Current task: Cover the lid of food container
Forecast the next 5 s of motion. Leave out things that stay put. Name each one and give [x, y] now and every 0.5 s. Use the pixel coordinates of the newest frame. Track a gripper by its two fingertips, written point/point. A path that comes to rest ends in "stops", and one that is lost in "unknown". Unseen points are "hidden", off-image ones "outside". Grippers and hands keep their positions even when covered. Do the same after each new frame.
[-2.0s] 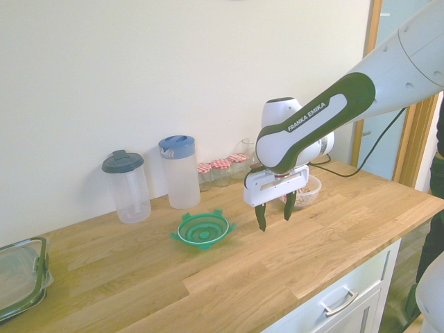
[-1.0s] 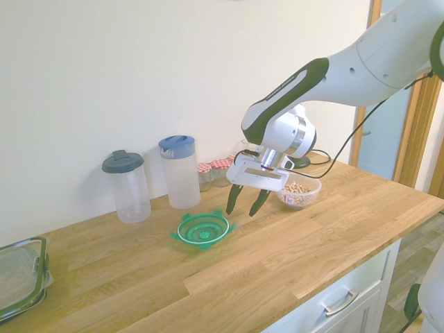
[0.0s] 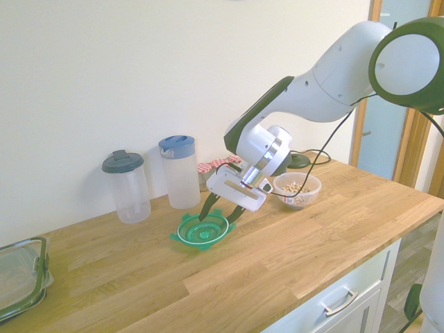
green round plastic lid: [203, 230] [203, 230] [202, 230] [202, 230] [199, 230] [192, 226] [226, 196] [256, 169] [285, 146] [312, 139] [316, 149]
robot gripper: [200, 221]/[223, 227] [202, 222]/[222, 228] [205, 224]/[220, 229] [207, 226]/[219, 230] [208, 228]/[213, 230] [201, 221]/[206, 222] [232, 187]/[237, 186] [259, 157]/[263, 155] [280, 132]/[284, 128] [303, 125]/[306, 121] [307, 137]/[309, 132]

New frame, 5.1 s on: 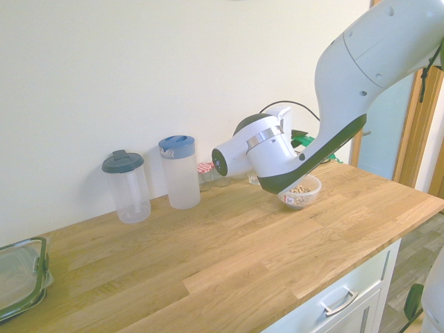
green round plastic lid: [316, 151] [307, 159] [302, 166] [303, 171] [302, 174] [300, 174] [298, 174] [295, 177] [293, 180] stops
robot gripper: [307, 139]/[309, 134] [299, 149]/[302, 144] [295, 157]/[298, 152] [294, 161]/[297, 156] [294, 165]/[296, 160] [291, 164]/[294, 160] [289, 165]/[292, 159] [286, 173]/[291, 155] [284, 180]/[290, 158] [275, 182]/[285, 157] [261, 189]/[280, 168]

